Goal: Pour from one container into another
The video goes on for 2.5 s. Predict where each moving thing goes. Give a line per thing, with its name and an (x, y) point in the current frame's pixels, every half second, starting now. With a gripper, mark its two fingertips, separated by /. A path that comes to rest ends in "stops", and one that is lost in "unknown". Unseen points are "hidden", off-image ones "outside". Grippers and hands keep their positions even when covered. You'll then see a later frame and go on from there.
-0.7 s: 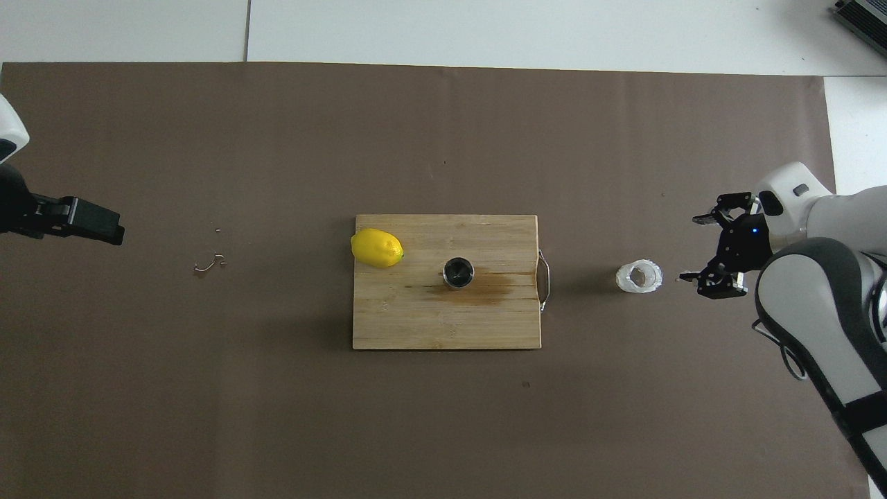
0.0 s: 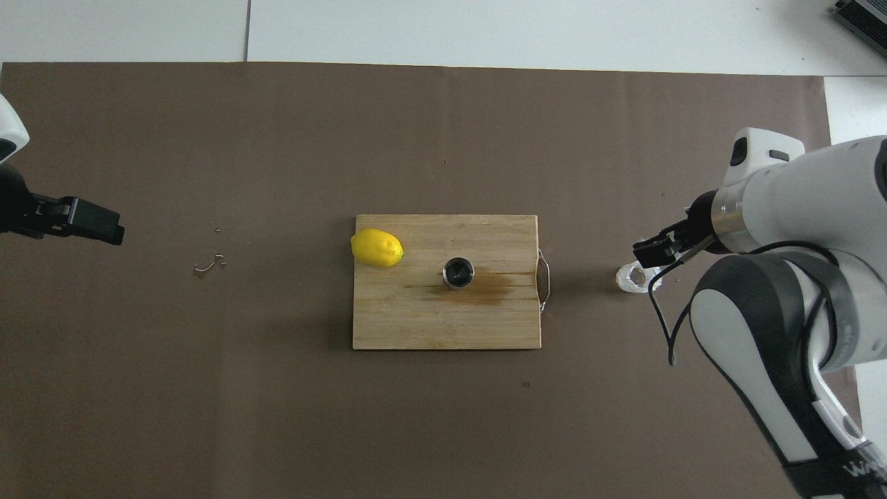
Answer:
robot's right gripper: (698, 214)/(649, 242) (758, 222)/(691, 218) (787, 233)/(714, 226) (789, 235)/(716, 227) (797, 235)/(724, 226) (826, 238)/(753, 225)

